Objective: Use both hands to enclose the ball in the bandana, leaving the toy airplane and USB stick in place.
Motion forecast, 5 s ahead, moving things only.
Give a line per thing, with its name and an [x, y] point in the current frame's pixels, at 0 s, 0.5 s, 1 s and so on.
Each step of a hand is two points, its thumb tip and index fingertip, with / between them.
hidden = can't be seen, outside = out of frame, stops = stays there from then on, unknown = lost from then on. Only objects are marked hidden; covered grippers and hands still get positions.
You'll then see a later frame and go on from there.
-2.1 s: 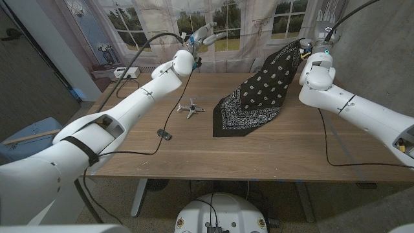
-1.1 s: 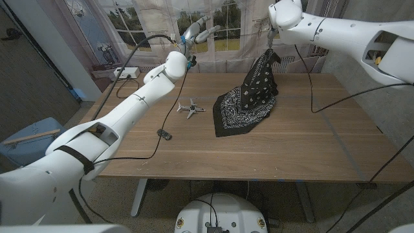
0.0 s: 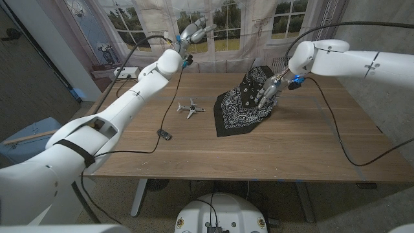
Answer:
left robot hand: [216, 26]/[208, 18] [215, 30]/[209, 25] [211, 33]/[207, 27] [206, 33]/[200, 29] [196, 36]/[188, 34] [188, 40]/[181, 40] [183, 45]/[176, 45] [177, 50]/[171, 51] stops
right robot hand: [259, 108]/[256, 100] [254, 81]/[256, 68] [265, 72]/[265, 56] [258, 81]/[257, 63] [250, 87]/[249, 69] [242, 92]/[243, 73] [239, 97]/[236, 79] [235, 101]/[230, 84] [237, 102]/[232, 85] [242, 103]/[237, 85] [246, 103]/[242, 85]

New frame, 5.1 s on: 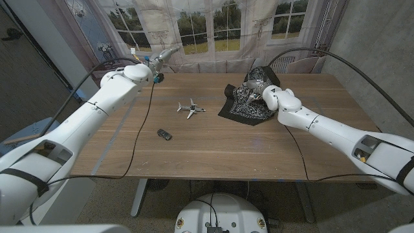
black paisley bandana: [251, 100] [253, 100] [258, 97] [263, 93] [266, 89] [269, 84] [263, 81] [258, 79] [264, 73] [260, 70] [258, 68]
small orange basketball: hidden hidden hidden hidden hidden hidden hidden [266, 53] [272, 46] [267, 43] [268, 39]
left robot hand: [179, 48]/[173, 49] [182, 46]/[176, 48] [185, 45]/[178, 47] [186, 45]/[180, 47] [188, 44]/[180, 47] stops
right robot hand: [246, 104]/[243, 85] [251, 99]/[248, 80] [256, 92]/[253, 70] [261, 85]/[259, 61] [266, 80]/[263, 54] [272, 74]/[267, 46] [271, 71]/[263, 40] [276, 65]/[266, 34] [285, 58]/[275, 26] [283, 56]/[270, 22] [286, 51]/[272, 15]

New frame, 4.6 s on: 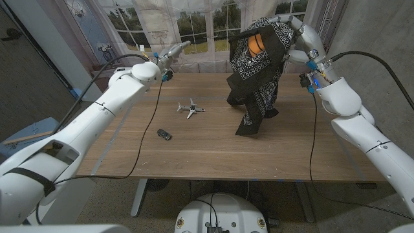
black paisley bandana: [259, 70] [257, 67] [261, 71] [263, 79] [266, 87] [267, 95] [267, 102] [266, 106] [264, 108] [263, 110] [261, 112]
small orange basketball: [266, 43] [268, 38] [274, 36] [274, 46] [274, 56] [275, 69] hidden hidden hidden hidden hidden
right robot hand: [283, 55]/[269, 21] [287, 50]/[273, 13] [289, 49]/[279, 16] [286, 56]/[278, 28] [284, 64]/[278, 40] [283, 74]/[278, 54] [280, 86]/[277, 67] [274, 95]/[271, 77] [270, 99]/[266, 83] [267, 102]/[262, 87] [264, 106]/[257, 92]

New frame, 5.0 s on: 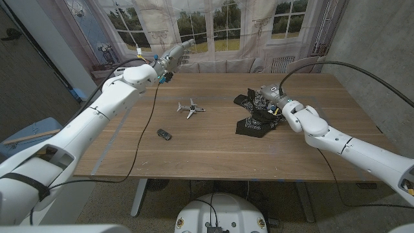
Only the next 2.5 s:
left robot hand: [194, 40]/[186, 45] [193, 40]/[185, 45] [193, 40]/[185, 45] [192, 41]/[184, 45] [191, 43]/[184, 48] [190, 48]/[186, 53]
right robot hand: [264, 106]/[257, 92] [260, 106]/[256, 90] [256, 106]/[254, 87] [248, 98]/[251, 81] [248, 84]/[252, 74] [259, 77]/[260, 65]

